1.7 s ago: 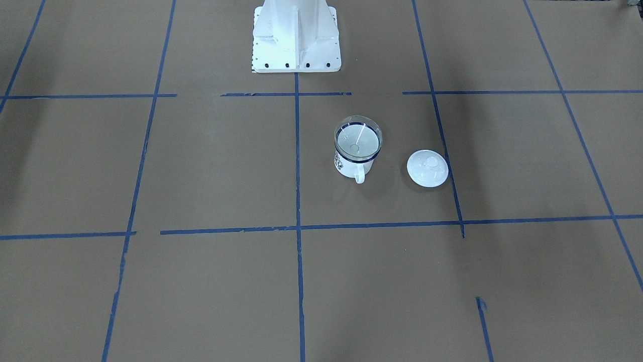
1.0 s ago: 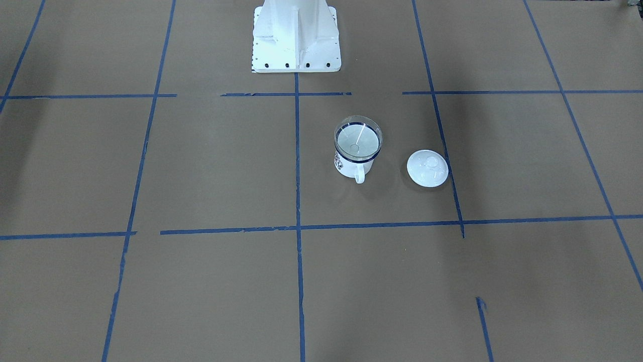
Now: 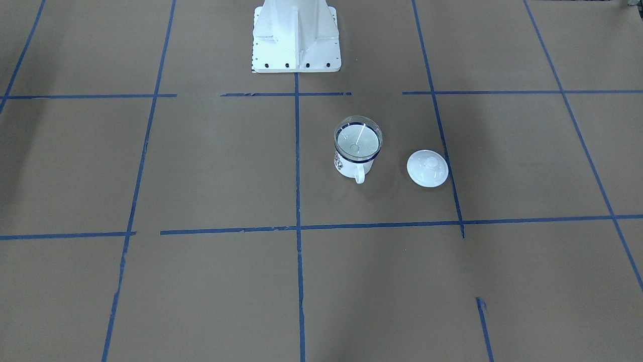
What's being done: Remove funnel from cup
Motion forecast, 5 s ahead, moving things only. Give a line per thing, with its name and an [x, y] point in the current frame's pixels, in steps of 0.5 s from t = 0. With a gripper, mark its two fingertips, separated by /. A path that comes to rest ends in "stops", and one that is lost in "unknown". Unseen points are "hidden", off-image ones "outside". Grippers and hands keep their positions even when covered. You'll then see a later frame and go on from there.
clear plastic funnel: [358, 139] [358, 139] [358, 139] [358, 139] [358, 139] [358, 139] [358, 139] [358, 138] [359, 137] [367, 128] [381, 115]
robot's left gripper: outside/[630, 136] [547, 142]/[503, 139] [450, 127]/[409, 127] [409, 122]/[369, 124] [374, 132]/[335, 137] [357, 137]/[323, 141] [346, 137]/[325, 139] [344, 142]/[326, 144] [340, 142]/[330, 143] [341, 139]/[339, 139] [348, 120]/[347, 120]

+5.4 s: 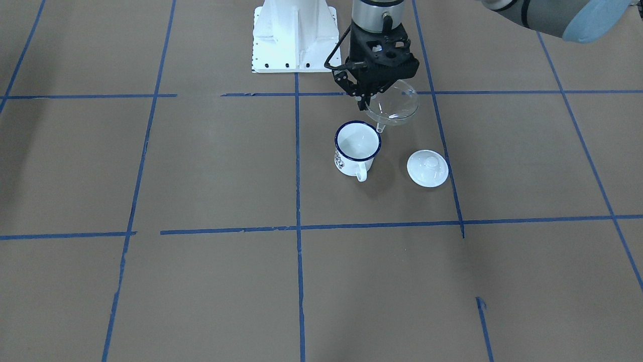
clear plastic funnel: [392, 105] [404, 153] [415, 201] [427, 250] [427, 254] [425, 255] stops
robot's left gripper: [370, 110]/[368, 110] [385, 144]/[384, 144] [407, 213]/[406, 214] [422, 260]/[422, 261] [423, 262]/[422, 263] [423, 262]/[422, 263] [426, 260]/[423, 266] [427, 250]/[415, 262] [444, 214]/[424, 220] [471, 176]/[443, 180] [466, 167]/[433, 168]

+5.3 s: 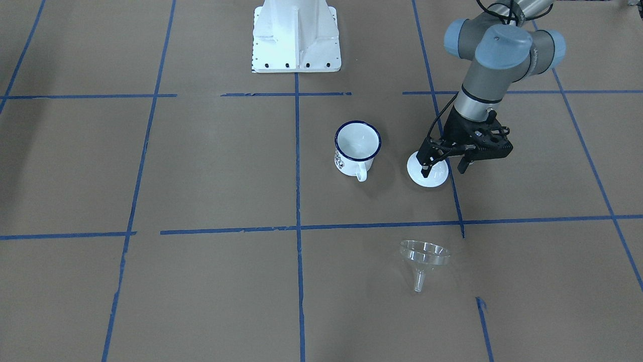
white round lid: [427, 168] [427, 168] [427, 168] [427, 168] [427, 168] [427, 168] [428, 152] [429, 137] [424, 125] [393, 125] [375, 127]
robot's left gripper: [458, 173]/[425, 177] [459, 179]/[426, 183] [453, 173]/[420, 176] [450, 168]/[420, 171] [447, 164]/[422, 167] [442, 163]/[419, 164] [436, 163]/[421, 164] [436, 148]/[423, 149] [438, 112]/[423, 114] [399, 113]/[385, 116] [370, 123]/[357, 126]

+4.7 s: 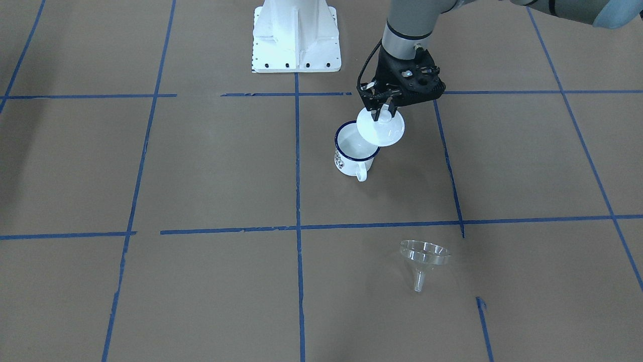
white round lid: [380, 125] [371, 129] [361, 133] [356, 135] stops
robot's left gripper: [382, 120]/[368, 123] [366, 125]/[352, 128] [364, 126]/[351, 130] [364, 127]/[351, 130] [364, 128]/[350, 131] [364, 128]/[351, 131] [363, 127]/[350, 130] [364, 128]/[351, 131] [365, 129]/[352, 132] [366, 130]/[351, 133] [376, 125]/[341, 133]

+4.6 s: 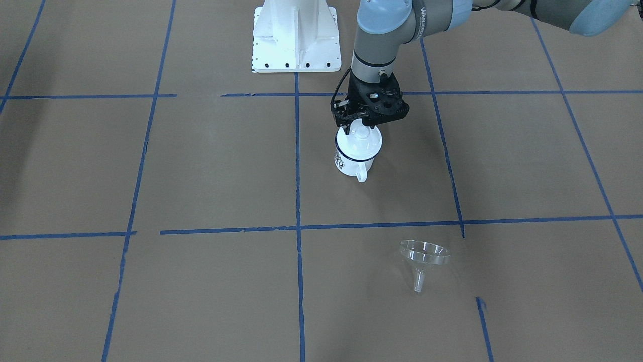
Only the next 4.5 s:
robot's left gripper: [365, 130]/[351, 134] [376, 125]/[342, 133] [397, 126]/[359, 131] [470, 144]/[425, 143] [613, 174]/[564, 168] outside outside outside stops

